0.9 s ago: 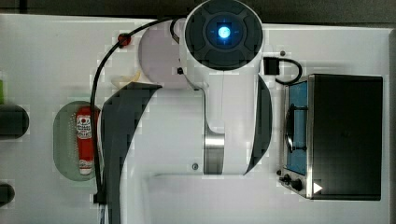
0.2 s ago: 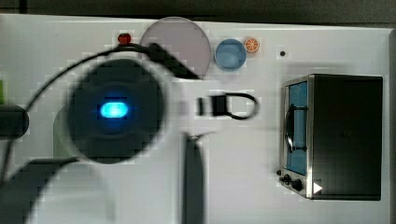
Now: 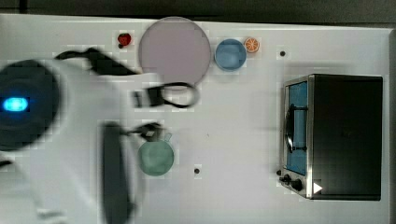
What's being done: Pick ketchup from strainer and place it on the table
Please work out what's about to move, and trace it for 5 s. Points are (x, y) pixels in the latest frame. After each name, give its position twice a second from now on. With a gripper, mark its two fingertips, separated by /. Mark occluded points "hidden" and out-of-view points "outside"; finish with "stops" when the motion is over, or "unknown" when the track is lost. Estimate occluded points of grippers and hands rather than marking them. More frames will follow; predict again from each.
red ketchup bottle: hidden (87, 138) (87, 138) (87, 138) (87, 138) (83, 137) (64, 134) (46, 123) (116, 98) (189, 75) hidden
gripper: (148, 125)/(110, 103) (82, 146)/(46, 139) (59, 155)/(24, 155) (80, 152)/(51, 153) (99, 144)/(73, 142) (94, 142)/(75, 140) (81, 150)/(61, 146) (51, 133)/(27, 125) (99, 96)/(77, 86) (198, 85)/(178, 74) (239, 89)/(220, 78)

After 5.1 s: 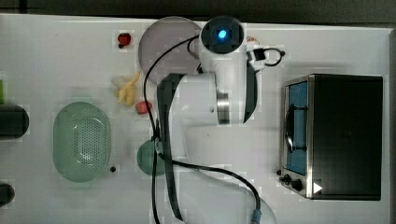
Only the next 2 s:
gripper: (235, 92)/(215, 82) (212, 116)/(195, 109) (210, 136)/(193, 128) (223, 118)/(199, 106) (239, 82)/(209, 65)

